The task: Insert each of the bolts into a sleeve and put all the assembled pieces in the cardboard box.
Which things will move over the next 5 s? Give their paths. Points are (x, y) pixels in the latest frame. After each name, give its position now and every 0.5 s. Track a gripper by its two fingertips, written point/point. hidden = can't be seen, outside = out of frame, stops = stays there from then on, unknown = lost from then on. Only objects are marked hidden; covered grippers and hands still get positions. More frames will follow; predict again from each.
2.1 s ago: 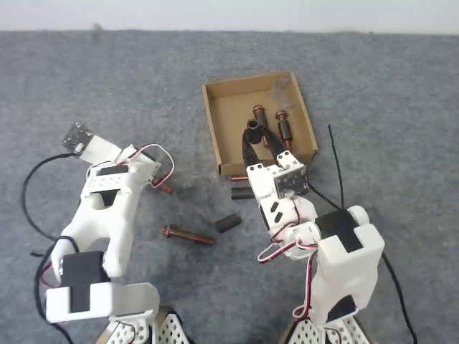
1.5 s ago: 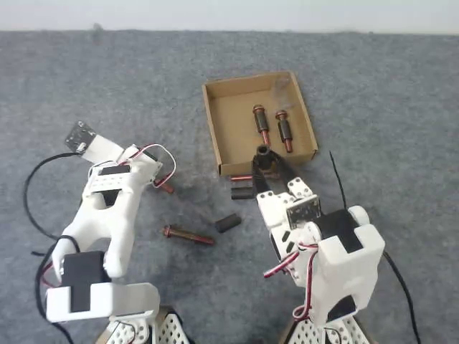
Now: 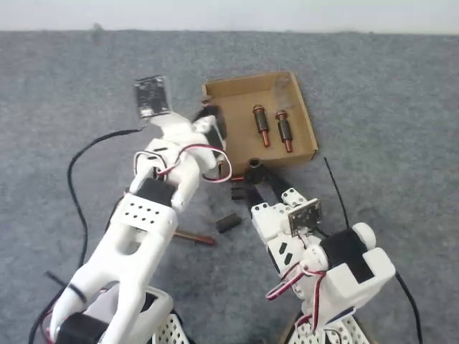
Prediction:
copper bolt: (210, 118) (228, 122) (246, 127) (245, 132) (245, 137) (246, 142) (251, 145) (256, 149) (258, 154) (261, 159) (263, 164)
left gripper: (204, 107)/(214, 106) (222, 112)/(232, 112) (240, 117)/(250, 118) (239, 122)/(250, 122) (238, 127)/(249, 127) (238, 131)/(250, 132) (243, 134)/(255, 135) (248, 137)/(259, 138) (250, 142)/(262, 143) (253, 148)/(264, 149) (254, 152)/(267, 154)
right gripper: (247, 173)/(262, 167) (244, 177)/(259, 170) (241, 180)/(255, 173) (242, 180)/(256, 173) (243, 180)/(257, 173) (245, 179)/(259, 172) (249, 177)/(263, 171) (252, 175)/(266, 169) (254, 173)/(268, 168) (255, 172)/(270, 167) (257, 171)/(272, 166)

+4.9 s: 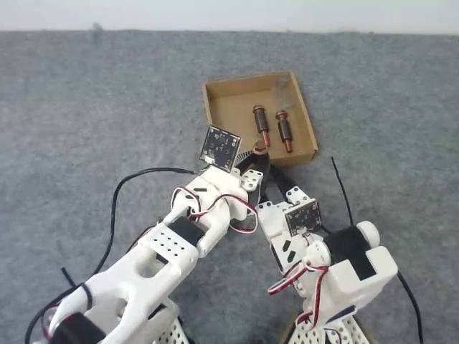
copper bolt: (263, 163) (265, 168) (266, 172) (268, 175) (270, 173) (272, 172) (276, 161) (280, 143) (285, 125) (283, 126) (282, 128)
black sleeve: hidden hidden (267, 171) (268, 171) (269, 170) (271, 169) (274, 159) (279, 141) (283, 124) hidden hidden
left gripper: (255, 152)/(266, 153) (254, 154)/(269, 159) (249, 152)/(269, 159) (240, 146)/(263, 150) (205, 140)/(219, 141) (149, 158)/(157, 157) (125, 173)/(133, 173) (124, 176)/(132, 176) stops
right gripper: (257, 171)/(272, 166) (258, 171)/(273, 166) (259, 170)/(274, 165) (260, 170)/(275, 165) (261, 169)/(276, 165) (262, 169)/(278, 164) (266, 157)/(282, 153) (271, 139)/(286, 135) (275, 120)/(290, 117) (276, 125)/(290, 122) (276, 131)/(289, 126)

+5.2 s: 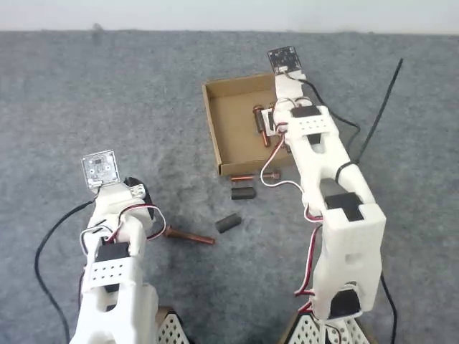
copper bolt: (281, 128) (289, 131) (295, 133) (296, 135) hidden hidden (288, 163) stops
black sleeve: hidden hidden (295, 140) (297, 148) hidden hidden hidden (285, 173) stops
cardboard box: (260, 123) (260, 123) (260, 123) (260, 125) (261, 133) (262, 138) stops
copper bolt with black sleeve: (262, 125) (258, 126) (256, 126) (257, 128) (260, 136) (262, 140) stops
copper bolt with black sleeve: (279, 128) (272, 131) (268, 132) (268, 134) (269, 144) (270, 150) stops
copper bolt: (255, 177) (255, 177) (255, 177) (255, 179) (254, 187) (254, 191) hidden hidden hidden hidden hidden
black sleeve: (243, 193) (243, 193) (243, 193) (243, 194) (243, 199) (242, 202) hidden hidden hidden hidden hidden
right gripper: (276, 133)/(289, 128) (283, 135)/(297, 132) (288, 139)/(303, 136) (287, 146)/(305, 143) (283, 159)/(300, 155) (274, 175)/(290, 170) (255, 202)/(268, 191) (247, 215)/(255, 200) (242, 217)/(246, 201) (239, 217)/(241, 199) (239, 214)/(241, 196)

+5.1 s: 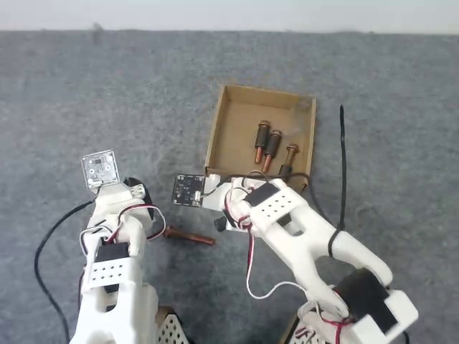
left gripper: (125, 178)/(133, 178) (125, 178)/(133, 178) (125, 178)/(133, 178) (125, 178)/(133, 178) (125, 178)/(133, 178) (125, 178)/(133, 178) (130, 185)/(138, 184) (142, 201)/(152, 201) (154, 217)/(166, 217) (163, 228)/(178, 229) (169, 233)/(189, 234)
right gripper: (239, 213)/(241, 196) (241, 211)/(243, 195) (242, 209)/(244, 195) (243, 207)/(247, 196) (260, 211)/(267, 202) (287, 219)/(298, 212) (306, 224)/(319, 219) (311, 224)/(324, 219) (317, 224)/(330, 220) stops

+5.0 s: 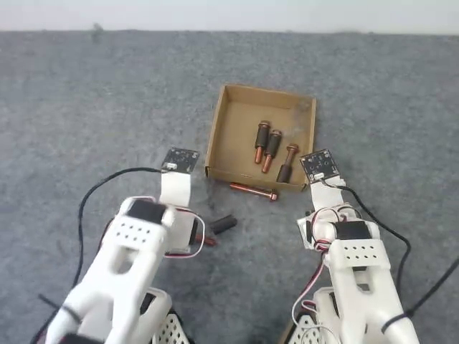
copper bolt: (189, 236) (190, 235) (195, 216) (196, 215) (196, 214) (200, 212) stops
left gripper: (169, 233)/(189, 234) (176, 232)/(196, 234) (175, 211)/(194, 212) (182, 207)/(202, 206) (186, 212)/(206, 209) (182, 214)/(202, 209) (185, 210)/(205, 206) (188, 217)/(209, 214) (188, 214)/(209, 210) (188, 211)/(209, 206) (189, 208)/(208, 204)

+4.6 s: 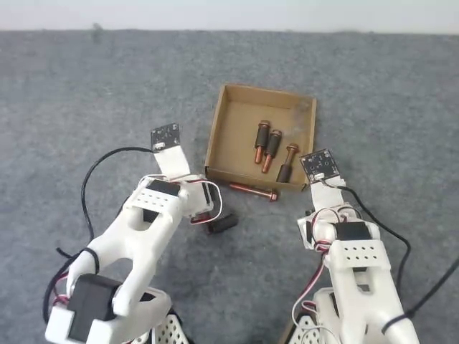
black sleeve: hidden hidden hidden hidden hidden (290, 153) (286, 144) (280, 130) (274, 115) (268, 130) (268, 154)
copper bolt: (202, 211) (202, 210) (201, 210) (197, 208) (191, 205) (185, 202) stops
left gripper: (188, 211)/(209, 206) (190, 207)/(208, 203) (194, 202)/(205, 199) (191, 199)/(200, 196) (184, 197)/(193, 194) (178, 194)/(186, 192) stops
right gripper: (320, 224)/(333, 220) (320, 224)/(333, 220) (320, 224)/(333, 220) (312, 209)/(325, 205) (299, 186)/(313, 181) (286, 162)/(301, 157) (277, 144)/(293, 138) (271, 130)/(287, 124) (265, 115)/(281, 110) (259, 131)/(275, 127) (259, 156)/(276, 151)

